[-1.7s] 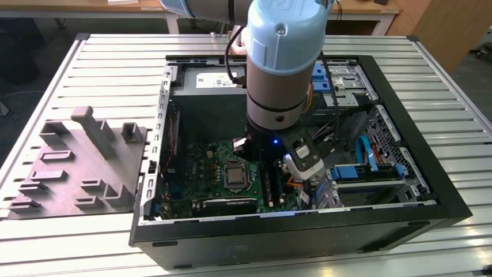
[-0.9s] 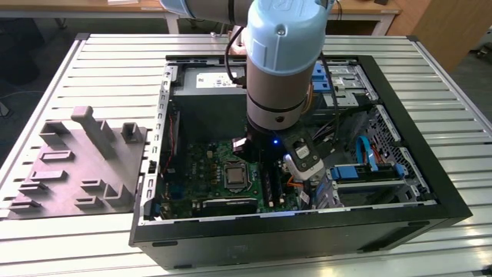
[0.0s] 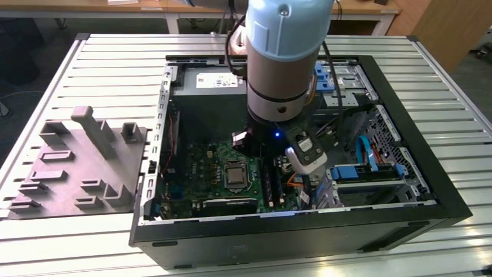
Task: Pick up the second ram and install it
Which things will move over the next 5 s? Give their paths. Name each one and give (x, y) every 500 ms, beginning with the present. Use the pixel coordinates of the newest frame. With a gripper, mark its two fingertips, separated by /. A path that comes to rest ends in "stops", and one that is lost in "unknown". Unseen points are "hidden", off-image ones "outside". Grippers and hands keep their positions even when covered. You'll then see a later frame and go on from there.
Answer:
gripper: (272, 165)/(267, 166) (272, 162)/(268, 163) (272, 162)/(268, 162) (272, 161)/(268, 162) (270, 162)/(270, 162) (270, 161)/(270, 161) (270, 161)/(270, 161) (270, 161)/(270, 161) (270, 159)/(270, 159) (269, 154)/(269, 154) (268, 151)/(268, 151)

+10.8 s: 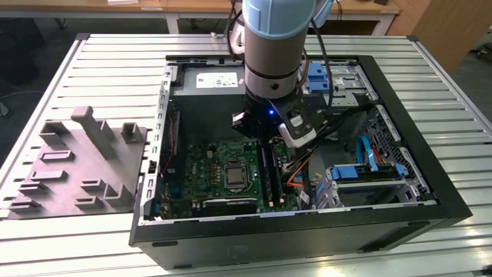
gripper: (266, 148)/(266, 148) (266, 148)/(266, 148) (266, 148)/(266, 148) (266, 149)/(266, 149) (266, 149)/(266, 149) (267, 146)/(266, 146) (267, 144)/(267, 144) (267, 147)/(267, 147) (268, 151)/(268, 151) (269, 155)/(269, 155) (269, 160)/(269, 160)

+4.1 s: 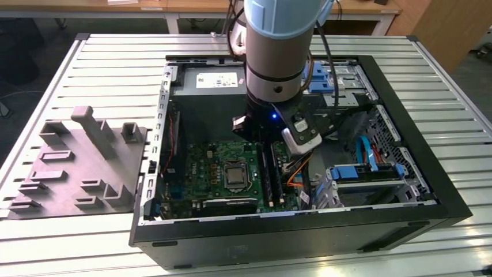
gripper: (268, 152)/(268, 152) (269, 156)/(269, 156) (270, 161)/(270, 161) (270, 165)/(270, 165) (271, 169)/(271, 169) (271, 172)/(271, 172) (272, 176)/(272, 176) (272, 179)/(272, 179) (273, 181)/(272, 181) stops

